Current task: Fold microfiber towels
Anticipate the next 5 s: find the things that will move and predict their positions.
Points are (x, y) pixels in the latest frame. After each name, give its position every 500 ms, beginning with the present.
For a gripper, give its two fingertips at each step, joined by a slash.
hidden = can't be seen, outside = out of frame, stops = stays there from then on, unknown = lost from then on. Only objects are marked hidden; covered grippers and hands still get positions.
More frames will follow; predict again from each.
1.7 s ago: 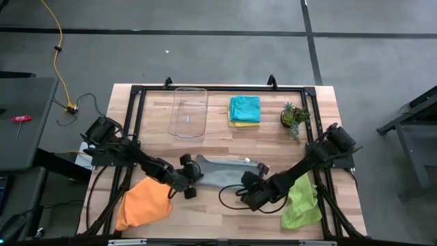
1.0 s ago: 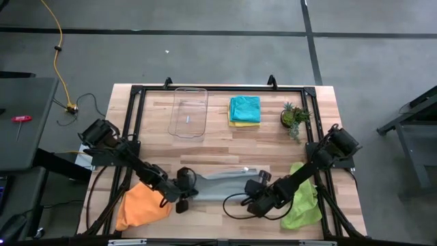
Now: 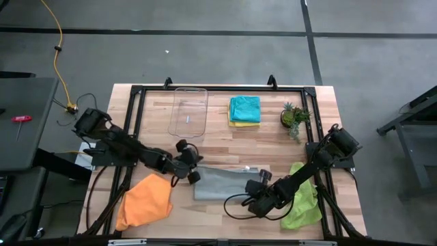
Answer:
gray microfiber towel: (227, 184) (228, 184) (228, 183) (229, 183) (229, 183) (229, 184) (229, 186) (230, 188) (232, 188) stops
robot's left gripper: (203, 158)/(203, 158) (198, 171)/(198, 171) (188, 184)/(188, 184) (193, 185)/(193, 185) (197, 187)/(197, 187) (204, 170)/(204, 170) (205, 158)/(205, 158) (199, 168)/(199, 168) (193, 187)/(193, 187) (201, 183)/(201, 183) (206, 176)/(206, 176)
robot's right gripper: (249, 189)/(249, 189) (261, 171)/(261, 171) (262, 181)/(262, 181) (240, 182)/(240, 182) (230, 184)/(230, 184) (230, 188)/(230, 188) (231, 194)/(231, 194) (231, 199)/(231, 199) (230, 194)/(230, 194) (223, 190)/(223, 190) (210, 193)/(210, 193)

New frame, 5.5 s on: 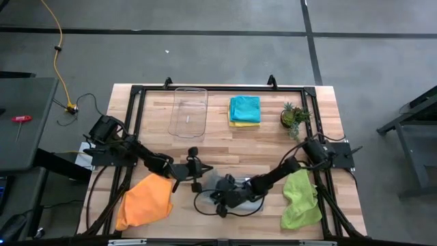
gray microfiber towel: (234, 192) (234, 194) (235, 195) (233, 190) (231, 183) (230, 173) stops
robot's left gripper: (213, 168)/(213, 168) (207, 166)/(207, 166) (204, 194)/(204, 194) (211, 191)/(211, 191) (207, 179)/(207, 179) (205, 165)/(205, 165) (205, 165)/(205, 165) (199, 185)/(199, 185) (188, 185)/(188, 185) (189, 182)/(189, 182) (189, 180)/(189, 180)
robot's right gripper: (214, 198)/(214, 198) (217, 199)/(217, 199) (244, 195)/(244, 195) (252, 196)/(252, 196) (249, 177)/(249, 177) (248, 170)/(248, 170) (254, 169)/(254, 169) (261, 178)/(267, 172) (256, 176)/(264, 171) (253, 176)/(261, 172) (255, 173)/(260, 170)

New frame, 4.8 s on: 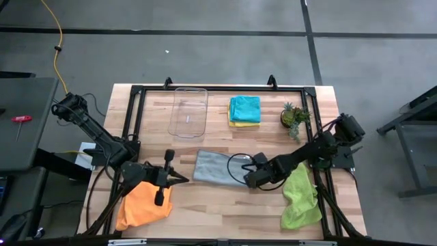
gray microfiber towel: (227, 169) (231, 169) (251, 167) (250, 167) (243, 167) (238, 167) stops
robot's left gripper: (189, 181)/(189, 181) (189, 172)/(189, 172) (188, 162)/(188, 162) (188, 162)/(188, 162) (205, 168)/(205, 168) (217, 171)/(217, 171) (218, 172)/(218, 172) (218, 172)/(218, 172) (211, 169)/(211, 169) (185, 163)/(185, 163) (182, 154)/(182, 154)
robot's right gripper: (251, 175)/(259, 171) (260, 171)/(260, 171) (278, 163)/(278, 163) (267, 164)/(267, 164) (250, 164)/(250, 164) (238, 168)/(238, 168) (233, 166)/(233, 166) (227, 167)/(229, 165) (234, 155)/(240, 148) (238, 158)/(242, 151) (229, 159)/(231, 149)

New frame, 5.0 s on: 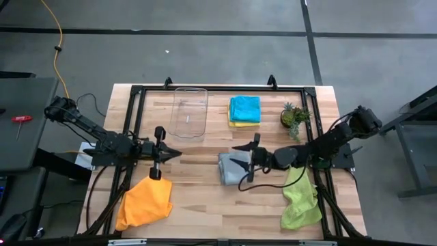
gray microfiber towel: (236, 168) (236, 168) (236, 168) (236, 168) (236, 168) (236, 168) (235, 167) (238, 160) (243, 138) (246, 115) (246, 109)
robot's right gripper: (229, 159)/(231, 149) (229, 158)/(231, 148) (230, 159)/(232, 149) (230, 160)/(232, 152) (248, 169)/(255, 164) (247, 169)/(254, 164) (245, 168)/(251, 164) (256, 156)/(256, 156) (248, 128)/(248, 128) (250, 103)/(250, 103) (247, 98)/(247, 98)

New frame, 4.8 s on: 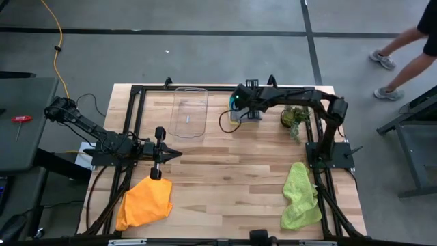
green microfiber towel: (300, 199) (300, 199) (300, 199) (300, 199) (300, 199) (300, 199) (300, 199) (300, 199) (300, 199) (299, 199) (280, 192)
robot's right gripper: (249, 98)/(249, 98) (245, 97)/(246, 93) (249, 91)/(251, 83) (236, 126)/(239, 118) (235, 156)/(235, 146) (235, 157)/(235, 148) (235, 157)/(235, 148) (235, 158)/(235, 151) (265, 180)/(265, 180) (298, 194)/(298, 194) (276, 188)/(276, 188)

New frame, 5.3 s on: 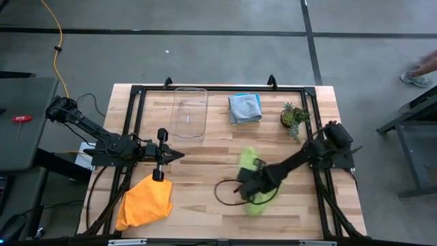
green microfiber towel: (256, 182) (253, 182) (250, 181) (249, 180) (249, 180) (248, 180) (247, 179) (243, 179) (240, 178) (237, 178) (236, 177)
robot's left gripper: (185, 156)/(185, 156) (185, 156)/(185, 156) (185, 156)/(185, 156) (185, 156)/(185, 156) (185, 155)/(185, 155) (185, 155)/(185, 155) (185, 154)/(185, 154) (186, 162)/(186, 162) (209, 170)/(208, 176) (217, 175)/(214, 187) (218, 177)/(214, 188)
robot's right gripper: (246, 179)/(246, 179) (235, 168)/(235, 168) (271, 189)/(271, 187) (278, 188)/(280, 178) (272, 190)/(274, 182) (272, 187)/(272, 184) (254, 172)/(254, 172) (223, 170)/(223, 170) (218, 175)/(218, 175) (216, 184)/(216, 184) (214, 186)/(214, 186)

